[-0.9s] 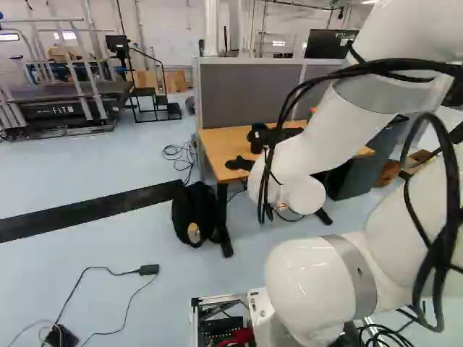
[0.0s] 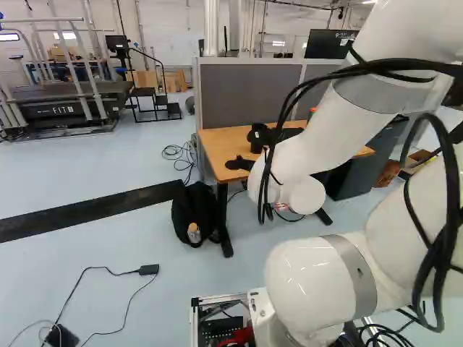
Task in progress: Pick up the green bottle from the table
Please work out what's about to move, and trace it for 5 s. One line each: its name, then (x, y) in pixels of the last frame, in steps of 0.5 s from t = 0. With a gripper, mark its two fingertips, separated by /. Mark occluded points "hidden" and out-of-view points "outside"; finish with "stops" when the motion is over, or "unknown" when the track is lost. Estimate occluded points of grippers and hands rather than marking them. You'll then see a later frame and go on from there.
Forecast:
green bottle with orange cap: (312, 120) (300, 119) (277, 118) (245, 121) (228, 124) (222, 128) (236, 132) (245, 140) (241, 145) stops
robot gripper: (238, 158)/(271, 154) (238, 158)/(271, 154) (238, 158)/(271, 154) (238, 158)/(271, 154) (238, 158)/(271, 154) (238, 158)/(271, 154) (238, 158)/(271, 154) (238, 158)/(271, 154) (237, 157)/(269, 153) (234, 152)/(263, 147) (229, 145)/(256, 142)

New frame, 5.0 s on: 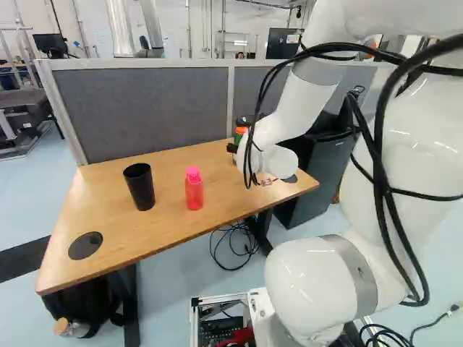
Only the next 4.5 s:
green bottle with orange cap: (241, 145) hidden hidden hidden hidden hidden (245, 135) (245, 136) (250, 141) (255, 146)
robot gripper: (229, 145)/(256, 142) (227, 146)/(254, 142) (226, 146)/(252, 142) (228, 145)/(250, 142) (232, 143)/(249, 141) (235, 141)/(250, 139) (237, 139)/(252, 137) (238, 140)/(253, 137) (241, 145)/(259, 142) (245, 150)/(264, 147)

